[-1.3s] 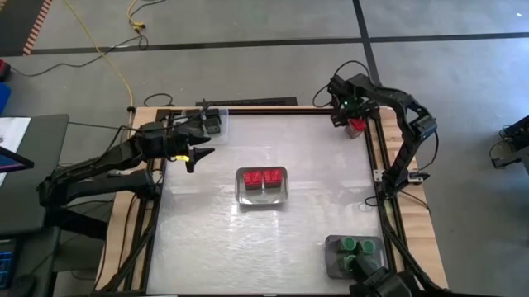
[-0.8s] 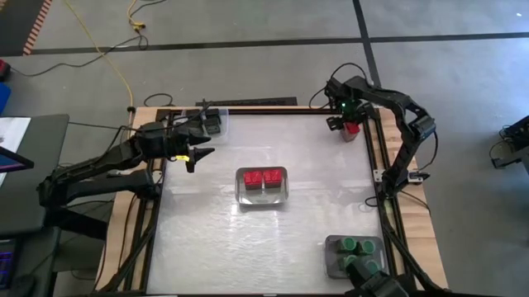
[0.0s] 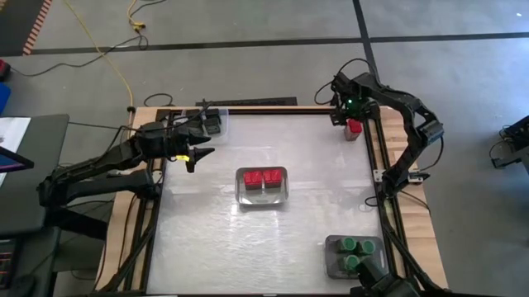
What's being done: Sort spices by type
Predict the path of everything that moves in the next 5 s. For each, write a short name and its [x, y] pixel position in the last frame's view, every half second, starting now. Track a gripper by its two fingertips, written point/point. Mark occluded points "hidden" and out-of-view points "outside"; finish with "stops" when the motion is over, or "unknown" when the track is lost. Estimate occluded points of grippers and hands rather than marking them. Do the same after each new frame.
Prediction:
red-capped spice jar: [353, 130] [352, 130] [352, 130] [351, 131] [347, 132] [342, 138] [336, 146] [332, 145] [326, 145] [299, 144] [269, 166]
robot's left gripper: [211, 138]/[214, 147] [211, 138]/[214, 147] [211, 138]/[214, 148] [211, 138]/[214, 148] [211, 138]/[214, 149] [213, 144]/[216, 155] [215, 161]/[215, 173] [205, 164]/[205, 176] [207, 167]/[206, 179] stops
robot's right gripper: [347, 127]/[361, 123] [348, 129]/[363, 125] [348, 132]/[362, 128] [349, 130]/[359, 127] [344, 131]/[355, 128] [339, 139]/[351, 137] [333, 145]/[345, 142] [326, 141]/[336, 136] [322, 143]/[332, 137] [301, 147]/[307, 139] [275, 166]/[278, 153]

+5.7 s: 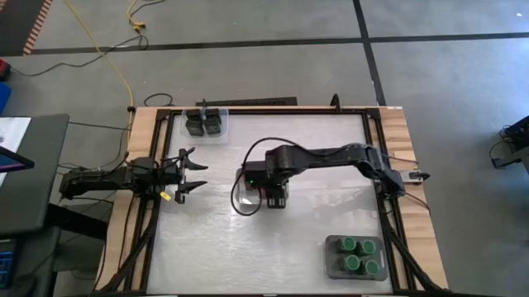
robot's right gripper: [273, 191]/[273, 178] [275, 195]/[274, 182] [277, 196]/[277, 184] [275, 197]/[275, 184] [275, 197]/[275, 184] [275, 199]/[275, 185] [275, 198]/[276, 182] [292, 174]/[295, 156] [324, 168]/[329, 151] [318, 178]/[323, 163] [319, 184]/[323, 170]

